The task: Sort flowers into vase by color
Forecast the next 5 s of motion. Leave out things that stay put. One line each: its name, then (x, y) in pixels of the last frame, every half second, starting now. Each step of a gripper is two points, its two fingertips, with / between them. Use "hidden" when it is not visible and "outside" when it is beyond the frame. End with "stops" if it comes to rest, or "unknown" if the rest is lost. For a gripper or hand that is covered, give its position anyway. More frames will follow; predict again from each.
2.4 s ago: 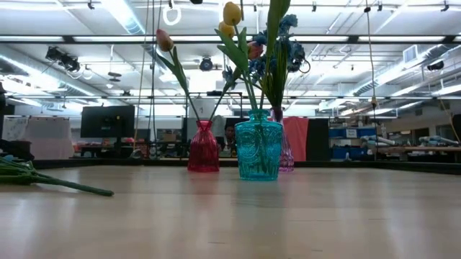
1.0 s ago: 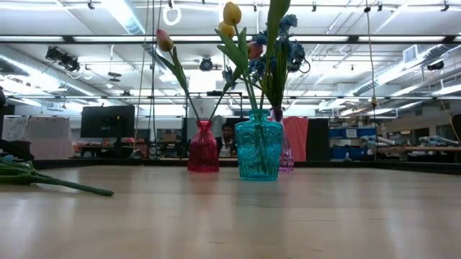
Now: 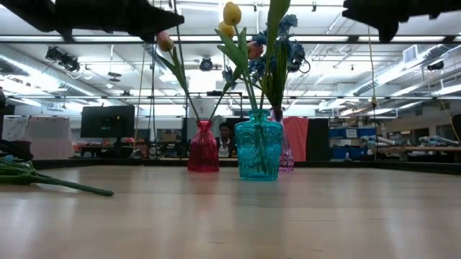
pink tulip: (176, 14) (188, 30) (195, 39) (199, 48) (205, 66) (206, 79) (214, 98) stops
blue flower bunch: (22, 175) (22, 175) (22, 175) (22, 175) (22, 175) (22, 175) (22, 175) (22, 175) (22, 175) (23, 171) (38, 118)
robot's left gripper: (183, 19)/(183, 19) (194, 56)/(194, 56) (203, 56)/(203, 56) (205, 65)/(205, 65) (208, 88)/(208, 88) (208, 107)/(208, 107) (203, 100)/(207, 100) (180, 101)/(171, 96) (101, 140)/(75, 132) (54, 178)/(21, 182) (31, 176)/(25, 177)
robot's right gripper: (343, 4)/(342, 13) (341, 21)/(340, 28) (340, 23)/(339, 29) (340, 21)/(339, 28) (339, 22)/(339, 29) (338, 25)/(337, 32) (338, 25)/(337, 32) (338, 28)/(337, 35) (338, 32)/(337, 40) (336, 36)/(336, 45) (334, 30)/(334, 40)

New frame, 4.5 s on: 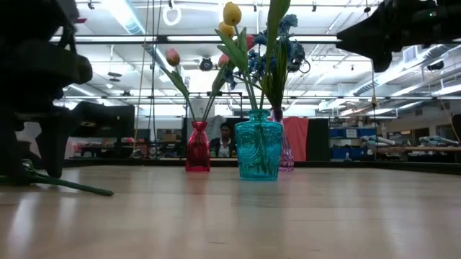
blue flower bunch: (22, 175) (37, 122) (65, 66) (134, 14) (155, 9) (165, 10) (174, 11) (191, 13) (194, 6) (198, 2) (203, 3)
robot's left gripper: (55, 178)/(21, 181) (29, 180)/(24, 180) (130, 64)/(128, 65) outside outside outside outside outside outside outside outside
robot's right gripper: (337, 37)/(336, 46) (335, 28)/(334, 38) (330, 10)/(331, 19) outside outside outside outside outside outside outside outside

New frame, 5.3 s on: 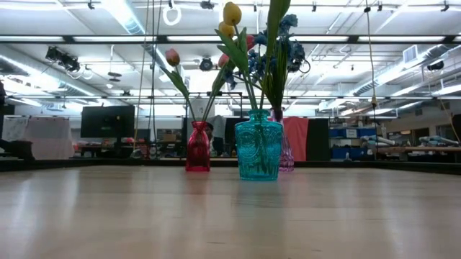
blue flower bunch: (207, 3) hidden hidden (216, 3) hidden hidden hidden hidden hidden hidden (349, 7)

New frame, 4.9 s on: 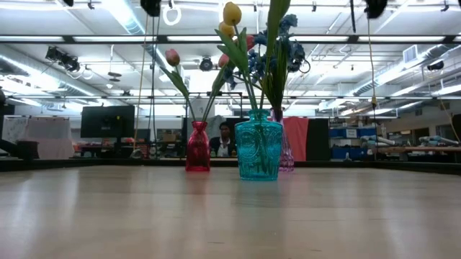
blue flower bunch: (352, 6) (343, 9) (321, 7) hidden hidden hidden hidden hidden hidden hidden hidden
robot's left gripper: outside (184, 16)/(182, 9) (211, 14)/(211, 5) outside outside outside outside outside outside outside outside
robot's right gripper: outside (331, 25)/(331, 27) outside outside outside outside outside outside outside outside outside

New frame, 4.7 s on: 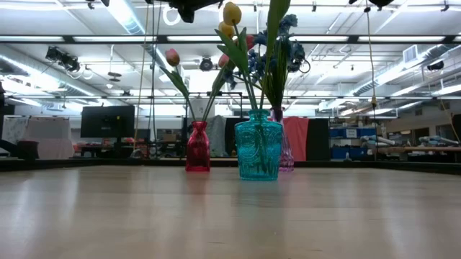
blue flower bunch: hidden hidden hidden hidden hidden (311, 23) (299, 35) (299, 33) (306, 27) (313, 20) (318, 17)
robot's left gripper: outside outside (226, 2)/outside (200, 1)/outside outside (192, 1)/outside (192, 1)/outside (192, 1)/outside (192, 14)/(192, 8) (189, 28)/(189, 21) (185, 123)/(182, 119)
robot's right gripper: outside outside outside outside (318, 37)/(318, 38) (300, 42)/(300, 43) (288, 54)/(288, 53) (289, 51)/(289, 51) (287, 59)/(287, 59) (296, 38)/(296, 38) (311, 28)/(310, 29)

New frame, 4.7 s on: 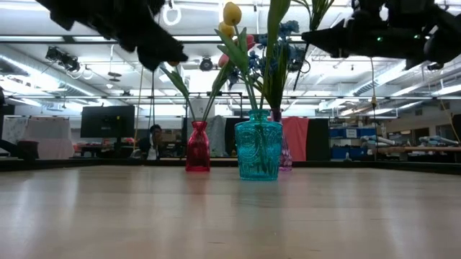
blue flower bunch: (316, 18) (320, 16) (325, 15) stops
red glass vase: (198, 148) (198, 148) (198, 148) (198, 148) (198, 148) (198, 148) (198, 148) (199, 148) (199, 147) (210, 148) (213, 149)
robot's left gripper: (186, 58)/(182, 48) (189, 133)/(189, 130) (208, 145)/(207, 141) (218, 149)/(224, 145) (179, 143)/(191, 145) (188, 145)/(205, 143) (195, 142)/(206, 142) (194, 140)/(204, 143) (195, 138)/(205, 139) (206, 142)/(216, 143) (208, 143)/(219, 144)
robot's right gripper: (301, 35)/(301, 36) (313, 24)/(313, 25) (313, 22)/(313, 23) (318, 24)/(317, 26) (316, 25)/(316, 26) (316, 23)/(316, 25) (316, 22)/(316, 23) stops

